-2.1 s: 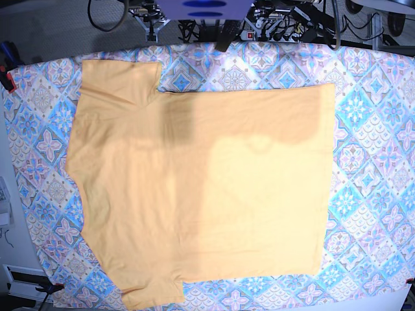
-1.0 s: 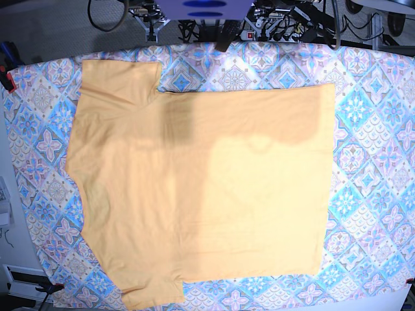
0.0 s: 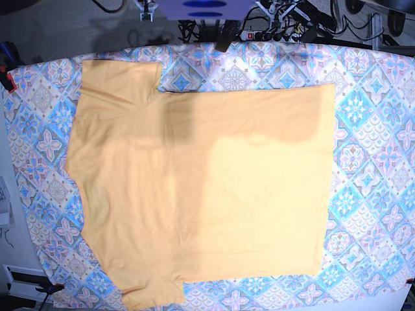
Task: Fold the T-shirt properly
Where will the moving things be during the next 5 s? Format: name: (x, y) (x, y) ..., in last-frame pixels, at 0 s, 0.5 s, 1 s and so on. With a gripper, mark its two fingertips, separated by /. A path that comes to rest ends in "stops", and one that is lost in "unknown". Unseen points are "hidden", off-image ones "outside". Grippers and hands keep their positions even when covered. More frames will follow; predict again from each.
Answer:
robot's left gripper: (272, 0)/(271, 0) outside outside (301, 11)/(300, 10) (315, 40)/(314, 39) (314, 70)/(313, 70) (297, 91)/(296, 92) (313, 74)/(311, 79) (319, 81)/(316, 89) (313, 76)/(310, 87) (310, 81)/(309, 92)
robot's right gripper: outside outside outside outside (96, 9)/(96, 9) (92, 38)/(92, 38) (95, 50)/(95, 50) (94, 55)/(94, 56) stops

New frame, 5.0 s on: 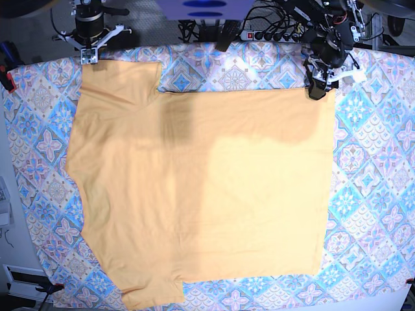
yellow T-shirt: (198, 181) (198, 181) (198, 181) (198, 181) (198, 181) (198, 181) (198, 181) (198, 181) (198, 181) (198, 174) (199, 163)
robot's left gripper: (310, 81)/(309, 92) (311, 91)/(310, 99) (308, 98)/(308, 98) (308, 98)/(308, 98) (308, 97)/(308, 98) (308, 97)/(308, 98) (307, 97)/(307, 97) (307, 97)/(307, 97) (307, 97)/(307, 97) (307, 87)/(307, 87) (311, 71)/(311, 71)
robot's right gripper: (94, 56)/(94, 56) (94, 56)/(94, 56) (94, 56)/(94, 56) (96, 61)/(90, 62) (99, 71)/(88, 71) (88, 79)/(77, 77) (86, 90)/(72, 87) (98, 90)/(85, 88) (93, 90)/(92, 90) (91, 81)/(90, 81) (92, 61)/(91, 61)

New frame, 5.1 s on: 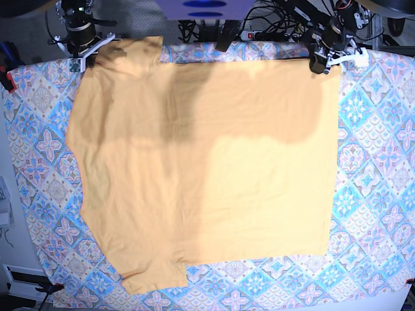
yellow T-shirt: (200, 160) (200, 157) (202, 181) (203, 190) stops
robot's left gripper: (313, 68)/(313, 69) (323, 81)/(323, 81) (329, 127)/(329, 128) (328, 158)/(328, 158) (324, 170)/(324, 171) (327, 150)/(325, 164) (318, 122)/(318, 136) (312, 129)/(313, 143) (311, 135)/(311, 136) stops
robot's right gripper: (90, 57)/(89, 57) (83, 69)/(82, 69) (78, 129)/(77, 129) (86, 156)/(86, 155) (92, 161)/(91, 161) (91, 162)/(86, 161) (90, 141)/(85, 141) (90, 141)/(84, 140) (91, 124)/(80, 121) (90, 130)/(82, 120) (98, 131)/(92, 120)

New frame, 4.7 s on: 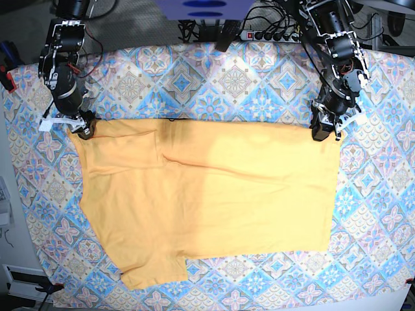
yellow T-shirt: (202, 192) (202, 192) (202, 191) (202, 186) (199, 166) (197, 145) (196, 133) stops
robot's left gripper: (311, 135)/(311, 136) (312, 135)/(312, 136) (312, 135)/(312, 135) (313, 127)/(313, 127) (316, 100)/(316, 100) (317, 74)/(316, 74) (316, 60)/(316, 61) (315, 56)/(315, 65) (316, 54)/(316, 63) (332, 77)/(331, 85) (350, 121)/(349, 129)
robot's right gripper: (96, 132)/(90, 121) (98, 123)/(93, 112) (99, 132)/(94, 121) (99, 120)/(99, 120) (85, 86)/(84, 86) (78, 68)/(78, 67) (78, 65)/(78, 65) (74, 67)/(73, 63) (60, 67)/(58, 59) (54, 96)/(51, 88) (74, 124)/(70, 117)

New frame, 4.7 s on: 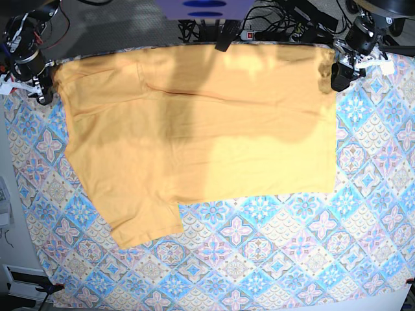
robot's left gripper: (336, 83)/(335, 91) (352, 133)/(350, 142) (349, 163)/(343, 172) (342, 175)/(333, 182) (340, 170)/(332, 178) (339, 167)/(331, 174) (330, 162)/(325, 166) (330, 169)/(330, 169) (339, 157)/(338, 157) (338, 150)/(337, 150) (338, 149)/(338, 150)
robot's right gripper: (57, 101)/(55, 93) (91, 138)/(87, 132) (112, 158)/(103, 154) (111, 157)/(101, 155) (111, 158)/(101, 155) (111, 157)/(101, 154) (111, 157)/(102, 154) (111, 158)/(101, 155) (107, 167)/(98, 164) (91, 177)/(74, 175) (98, 174)/(81, 174)

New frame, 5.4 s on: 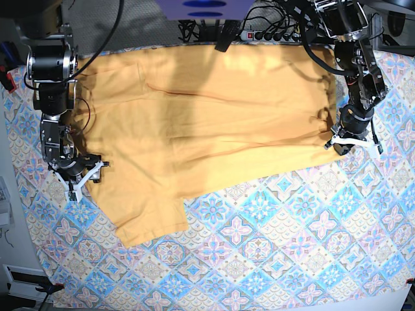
robot's right gripper: (100, 170)/(87, 170) (99, 172)/(98, 172) (91, 170)/(87, 170) (96, 180)/(81, 179) (105, 174)/(90, 174) (101, 172)/(100, 172) (98, 164)/(98, 165) (94, 177)/(82, 178) (102, 176)/(90, 177) (102, 173)/(90, 173) (104, 170)/(102, 170)

